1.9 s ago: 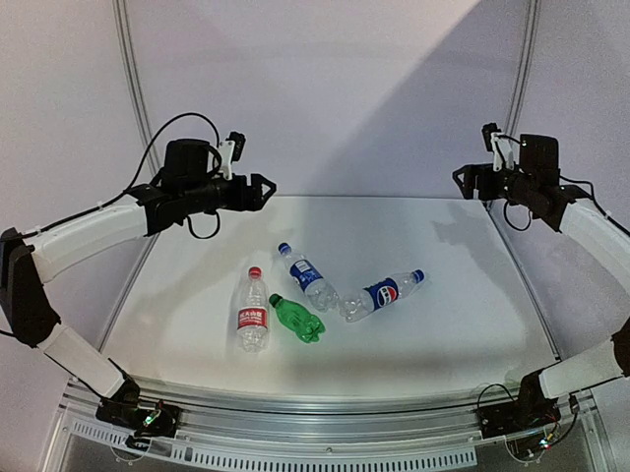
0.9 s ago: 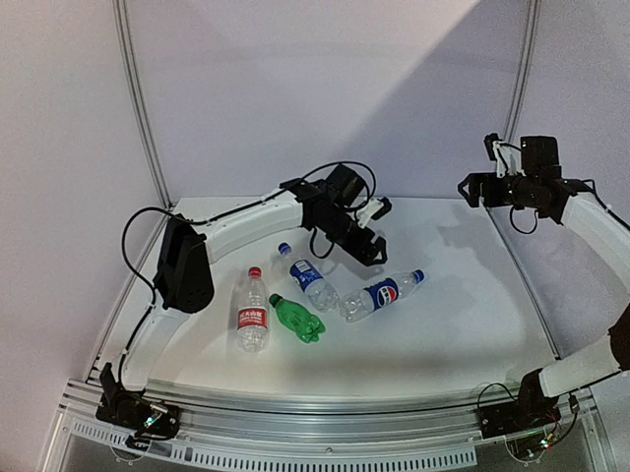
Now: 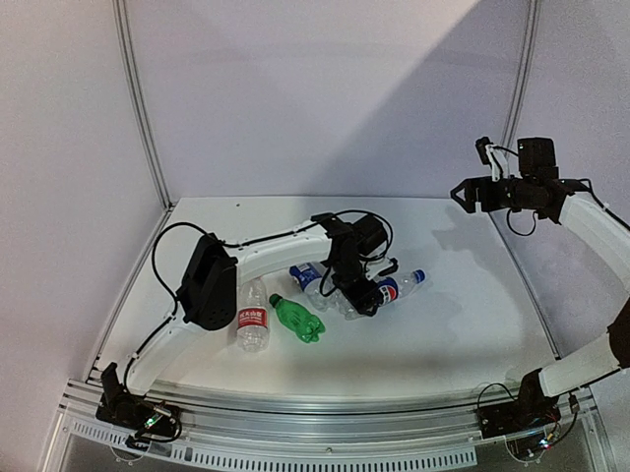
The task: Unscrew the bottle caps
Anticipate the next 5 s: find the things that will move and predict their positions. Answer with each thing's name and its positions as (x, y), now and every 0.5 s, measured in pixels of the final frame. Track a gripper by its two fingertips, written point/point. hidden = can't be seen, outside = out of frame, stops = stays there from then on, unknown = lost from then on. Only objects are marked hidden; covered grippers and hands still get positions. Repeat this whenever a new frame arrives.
clear Pepsi bottle: (380, 294) (380, 290) (350, 289) (354, 292) (360, 292) (364, 295) (367, 316) (377, 317) (371, 317) (368, 314) (365, 315)
blue Pepsi bottle cap: (419, 276) (423, 266) (393, 256) (402, 260) (409, 262) (412, 264) (413, 279) (419, 283) (414, 287) stops
clear bottle with red label: (253, 311) (253, 311) (253, 311) (234, 302) hidden hidden (219, 306) (219, 306) (219, 306) (224, 305) (225, 305)
green plastic bottle: (297, 319) (297, 319) (294, 322) hidden hidden hidden (272, 317) (272, 317) (272, 317) hidden hidden
robot's left gripper: (357, 298)/(373, 315) (359, 297)/(370, 312) (328, 293)/(339, 312) (336, 292)/(347, 313) (338, 290)/(348, 312) (343, 284)/(359, 316) (374, 302)/(383, 331) (375, 316)/(381, 345) (367, 319)/(372, 337) (365, 314)/(370, 332) (363, 314)/(368, 331)
robot's right gripper: (453, 194)/(481, 189) (449, 197)/(473, 191) (434, 206)/(445, 205) (404, 254)/(413, 251) (403, 259)/(408, 258) (407, 262)/(409, 261) (407, 280)/(408, 276) (416, 283)/(417, 278) (414, 285)/(418, 275) (413, 283)/(418, 279) (411, 284)/(415, 282)

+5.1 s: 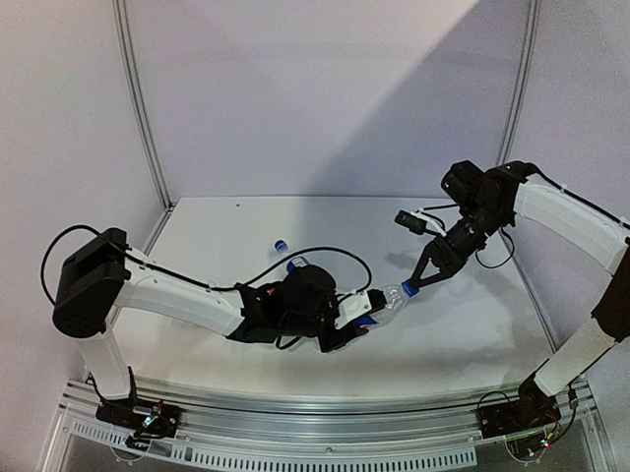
clear Pepsi bottle: (364, 316) (365, 316) (370, 315) (361, 307) (363, 305) (362, 306) (362, 307) (363, 308) (369, 312) (362, 312) (359, 302)
robot's left gripper: (362, 315)/(367, 332) (366, 320)/(370, 336) (372, 322)/(374, 337) (357, 304)/(361, 317) (356, 296)/(360, 308) (354, 296)/(358, 307) (354, 296)/(357, 306) (361, 304)/(364, 314) (367, 311)/(369, 321) (353, 305)/(356, 314) (351, 289)/(355, 299)
robot's right gripper: (411, 286)/(414, 284) (416, 288)/(414, 278) (427, 280)/(421, 257) (424, 256)/(421, 231) (412, 274)/(415, 270) (410, 277)/(415, 276) (411, 282)/(413, 282) (416, 286)/(415, 276) (428, 294)/(422, 264) (419, 253)/(419, 229) (410, 277)/(416, 275)

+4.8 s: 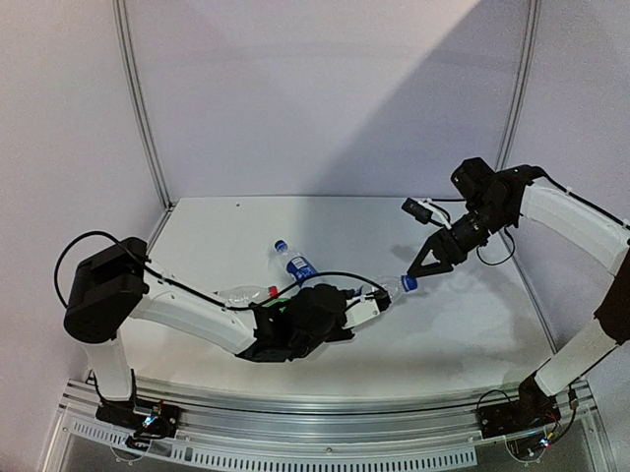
clear Pepsi bottle: (360, 303) (358, 301) (358, 301) (362, 310) (365, 319) (363, 319) (362, 315) (363, 299) (365, 286) stops
blue Pepsi bottle cap: (408, 282) (408, 278) (408, 278) (411, 290) (415, 301) (400, 306) stops
robot's left gripper: (352, 293)/(355, 302) (351, 288)/(354, 298) (350, 288)/(354, 298) (358, 302)/(361, 312) (358, 311)/(361, 322) (355, 310)/(358, 320) (354, 305)/(357, 315) (357, 293)/(365, 305) (358, 284)/(368, 296) (361, 286)/(371, 298) (363, 285)/(374, 297)
robot's right gripper: (410, 275)/(416, 269) (409, 281)/(415, 281) (410, 285)/(412, 285) (418, 297)/(416, 284) (419, 304)/(409, 284) (443, 302)/(434, 271) (436, 300)/(431, 272) (412, 240)/(418, 226) (401, 238)/(408, 228) (395, 246)/(399, 235) (392, 250)/(395, 240)

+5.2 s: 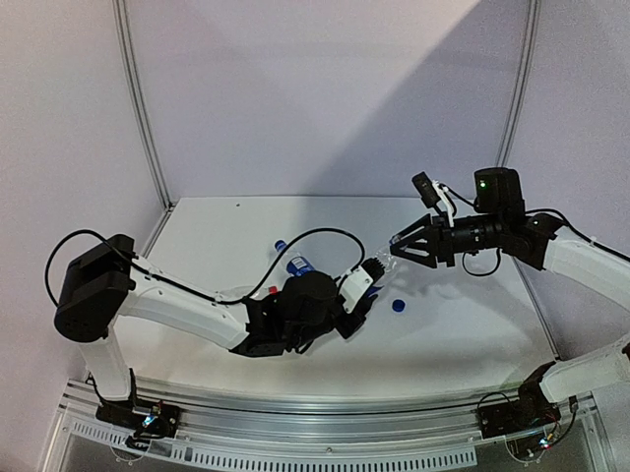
clear Pepsi bottle: (368, 280) (371, 279) (391, 267) (436, 235) (451, 232) (453, 231) (452, 234) stops
robot's left gripper: (364, 284)/(374, 296) (363, 283)/(376, 298) (345, 275)/(374, 309) (341, 278)/(370, 310) (342, 281)/(370, 314) (343, 282)/(370, 315) (344, 283)/(371, 316) (344, 283)/(371, 316) (344, 283)/(371, 316) (334, 280)/(364, 310) (278, 241)/(315, 238)
robot's right gripper: (391, 250)/(394, 241) (391, 248)/(392, 242) (402, 228)/(408, 220) (439, 198)/(447, 193) (455, 187)/(464, 185) (456, 193)/(465, 192) (455, 195)/(465, 194) (453, 196)/(467, 194) (451, 196)/(468, 193) (452, 188)/(471, 184) (445, 198)/(464, 188)

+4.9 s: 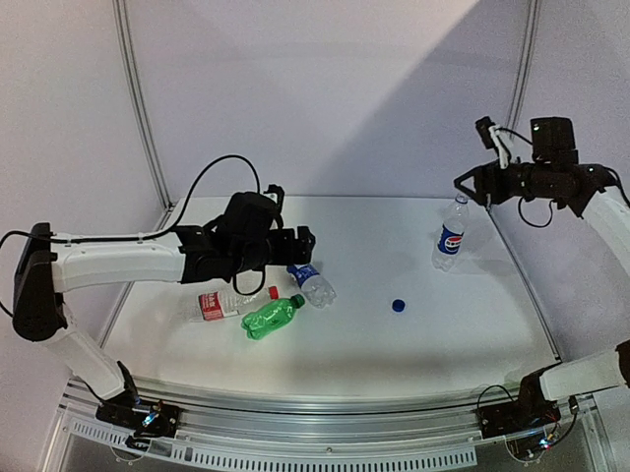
clear bottle with blue label and blue cap: (305, 275) (305, 275) (306, 275) (309, 272) (331, 260) (355, 261) (346, 289) (349, 298) stops
robot's left gripper: (279, 242)/(315, 242) (288, 261)/(322, 254) (290, 280)/(322, 274) (301, 289)/(326, 284) (313, 260)/(333, 267) (336, 291)/(346, 314) (313, 304)/(320, 324) (327, 290)/(336, 308) (333, 293)/(342, 312) stops
robot's right gripper: (455, 184)/(475, 175) (430, 230)/(447, 217) (426, 234)/(441, 219) (426, 235)/(441, 221) (428, 232)/(444, 218) (416, 216)/(425, 208) (419, 269)/(424, 266) (407, 276)/(412, 275) stops

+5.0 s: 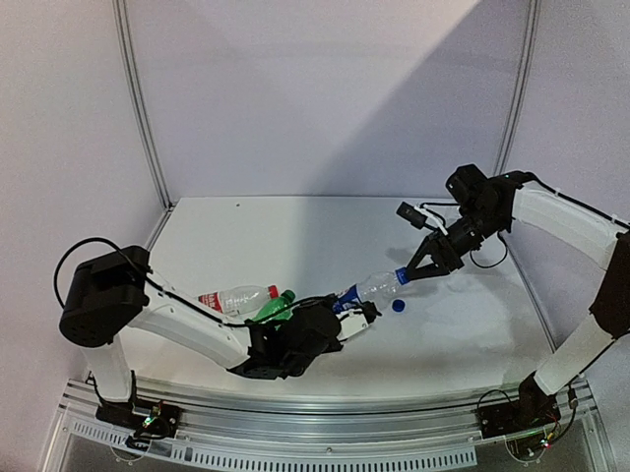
clear bottle with blue label and blue cap: (353, 297) (358, 303) (356, 303) (349, 303) (348, 304) (349, 301) (348, 300) (349, 300) (351, 306) (356, 316) (354, 314)
robot's left gripper: (333, 298)/(342, 316) (341, 308)/(347, 329) (331, 304)/(338, 324) (327, 298)/(334, 317) (325, 301)/(331, 319) (326, 299)/(332, 316) (325, 298)/(332, 315) (325, 297)/(332, 315) (332, 308)/(338, 326) (337, 311)/(342, 330) (333, 305)/(339, 323)
robot's right gripper: (407, 277)/(408, 272) (418, 288)/(413, 275) (438, 288)/(430, 259) (405, 280)/(407, 271) (398, 283)/(403, 281) (400, 276)/(407, 275) (400, 283)/(404, 284) (398, 284)/(401, 285) (408, 301)/(406, 291) (415, 301)/(407, 284) (438, 288)/(432, 256)

